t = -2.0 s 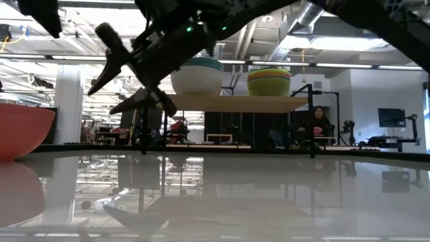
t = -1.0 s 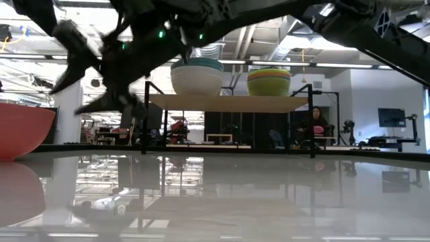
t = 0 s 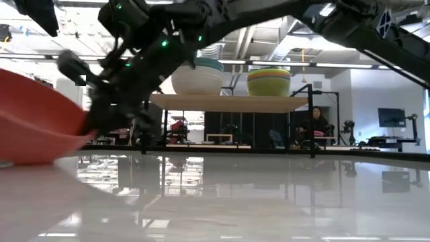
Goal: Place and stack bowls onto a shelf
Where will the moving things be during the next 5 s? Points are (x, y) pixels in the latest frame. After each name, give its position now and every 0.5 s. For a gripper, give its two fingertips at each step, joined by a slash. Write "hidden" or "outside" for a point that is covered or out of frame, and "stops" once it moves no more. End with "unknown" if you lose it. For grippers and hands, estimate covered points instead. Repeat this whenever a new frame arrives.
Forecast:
red bowl: (28, 119) (122, 57) (179, 22) (204, 20) (196, 26) (198, 58) (196, 65) (194, 69) stops
left gripper: (55, 37)/(58, 29) (96, 20)/(99, 10) outside (176, 9)/(187, 3) (184, 20)/(187, 17) (181, 51)/(185, 48) (178, 61)/(184, 54) (164, 57)/(171, 47) (135, 33)/(142, 21) outside outside
right gripper: (76, 137)/(84, 141) (154, 65)/(160, 66) (200, 28)/(204, 27) (221, 18)/(225, 16) outside outside outside outside (195, 18)/(207, 39) (123, 20)/(141, 50) (21, 47)/(25, 101)

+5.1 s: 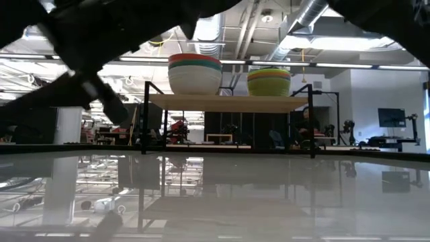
blue bowl: hidden hidden hidden hidden hidden hidden (12, 35) (157, 13) (188, 39) (198, 57) (192, 64)
left gripper: outside outside outside outside outside outside outside (133, 7)/(138, 3) (169, 37)/(173, 34) (179, 51)/(185, 48) (173, 51)/(183, 49)
right gripper: (0, 54)/(0, 113) (0, 83)/(5, 135) (28, 68)/(39, 96) (97, 11)/(108, 20) outside outside outside outside outside outside outside

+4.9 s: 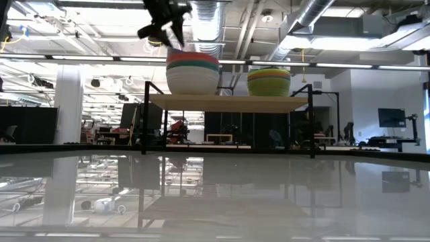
left gripper: (173, 50)/(183, 48) (172, 58)/(182, 54) (171, 57)/(181, 53) (178, 51)/(186, 47) (175, 29)/(182, 25) (163, 21)/(166, 17) (150, 12)/(150, 10) (143, 6)/(142, 2) (131, 12)/(130, 8) (113, 17)/(112, 13) (116, 25)/(115, 21)
right gripper: outside outside outside outside outside outside outside outside outside (339, 2)/(339, 4) (347, 24)/(347, 28)

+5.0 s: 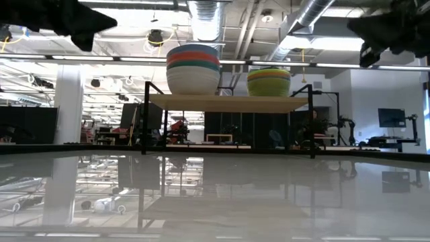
left gripper: (117, 25)/(116, 22) (101, 20)/(100, 17) (106, 41)/(105, 37) (110, 56)/(110, 53) (112, 61)/(111, 56) (112, 61)/(111, 57) (112, 63)/(111, 59) (112, 65)/(111, 61) stops
right gripper: (347, 23)/(347, 27) (345, 33)/(345, 37) (344, 43)/(344, 47) (343, 51)/(343, 55) (343, 57)/(343, 61) stops

